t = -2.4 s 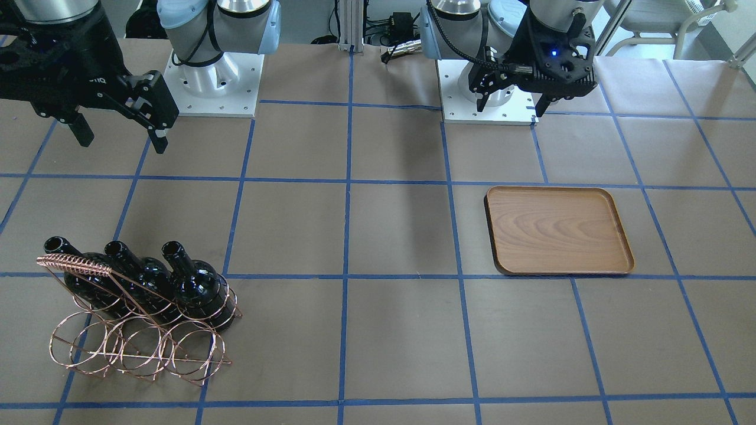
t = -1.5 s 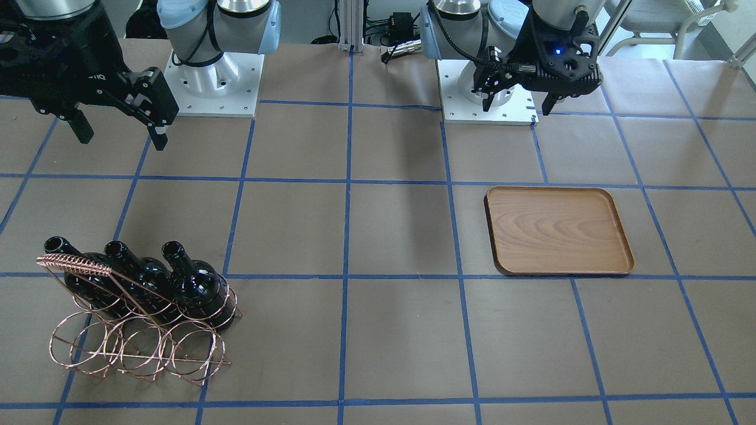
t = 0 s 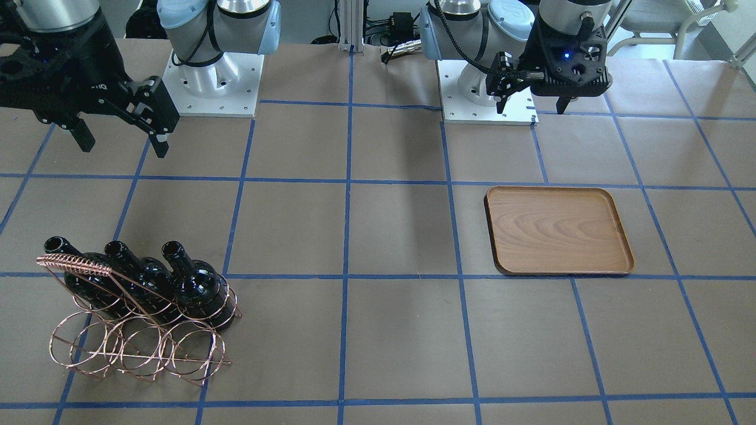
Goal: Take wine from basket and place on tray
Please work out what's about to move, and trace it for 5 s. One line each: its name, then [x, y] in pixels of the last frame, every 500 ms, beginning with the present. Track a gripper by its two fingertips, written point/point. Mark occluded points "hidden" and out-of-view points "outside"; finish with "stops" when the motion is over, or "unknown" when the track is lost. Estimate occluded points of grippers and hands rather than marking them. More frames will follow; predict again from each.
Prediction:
dark wine bottle: [145, 280] [145, 280] [145, 280] [144, 278] [137, 272] [130, 265] [172, 246] [237, 221] [295, 202] [324, 210] [353, 217]
robot's left gripper: [555, 112]/[500, 112] [556, 113]/[501, 113] [557, 114]/[502, 114] [557, 115]/[502, 115] [557, 115]/[502, 115] [557, 115]/[502, 115] [557, 115]/[502, 115] [557, 115]/[502, 115] [566, 117]/[510, 117] [595, 120]/[538, 122] [600, 120]/[543, 122]
robot's right gripper: [160, 155]/[92, 149] [139, 222]/[72, 218] [143, 260]/[83, 257] [147, 266]/[96, 262] [143, 260]/[113, 258] [125, 246]/[104, 245] [98, 166]/[73, 164] [181, 135]/[160, 132] [312, 165]/[294, 159] [382, 184]/[366, 176] [388, 187]/[372, 179]

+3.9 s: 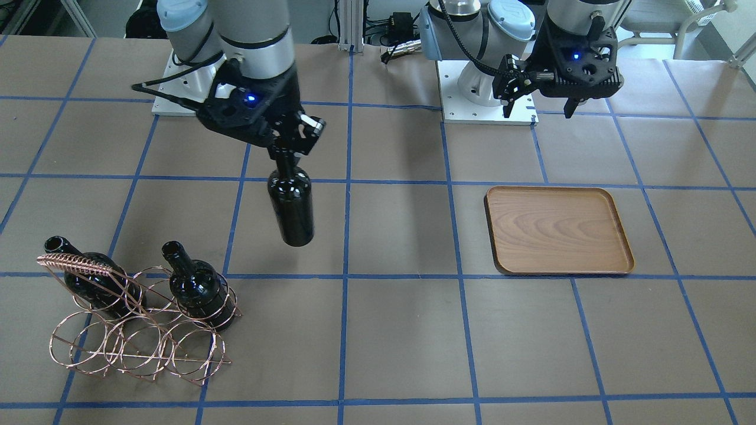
dark wine bottle: [291, 201] [319, 208] [348, 216] [377, 224] stops
robot's left gripper: [563, 116]/[507, 116] [592, 120]/[535, 121] [600, 120]/[543, 122] [600, 122]/[544, 124] [589, 131]/[534, 133] [532, 146]/[475, 143] [460, 174]/[405, 162] [411, 194]/[361, 178] [402, 206]/[356, 190] [397, 215]/[359, 201] [394, 216]/[362, 204]
robot's right gripper: [291, 160]/[273, 154] [378, 183]/[361, 175] [388, 186]/[373, 179] [397, 188]/[361, 172] [342, 179]/[287, 167] [205, 149]/[140, 148] [174, 149]/[105, 149] [197, 154]/[130, 150] [214, 161]/[146, 158] stops

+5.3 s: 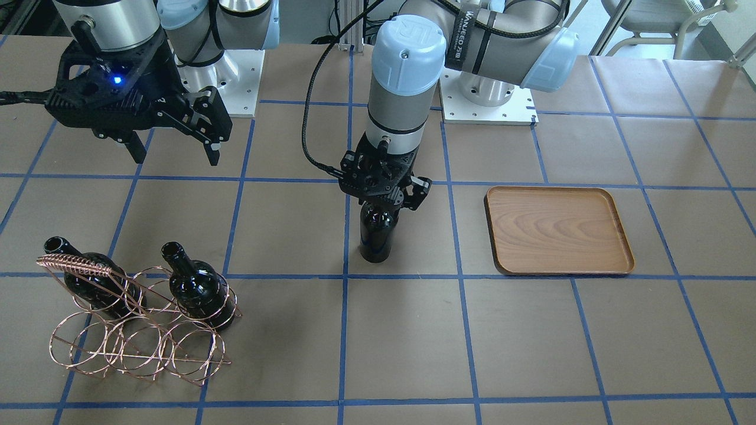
dark wine bottle: [379, 224] [379, 224] [379, 224] [379, 224] [381, 224] [403, 226] [425, 227] [498, 233] [564, 235] [573, 226] [583, 218]
robot's left gripper: [395, 215]/[363, 203] [394, 214]/[364, 203] [387, 212]/[371, 206] [389, 211]/[371, 204] [398, 209]/[366, 196] [390, 206]/[373, 199] [408, 205]/[391, 199] [514, 216]/[495, 210] [616, 214]/[597, 208] [622, 201]/[605, 196] [619, 200]/[603, 195]

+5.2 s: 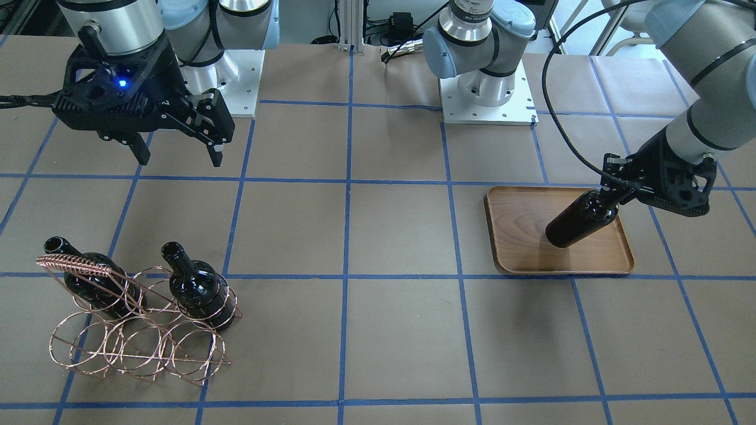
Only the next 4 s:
robot's left gripper: [619, 200]/[602, 196] [622, 200]/[605, 195] [619, 201]/[602, 196] [627, 187]/[584, 182] [638, 161]/[582, 162] [577, 150]/[517, 146] [553, 141]/[494, 135] stops

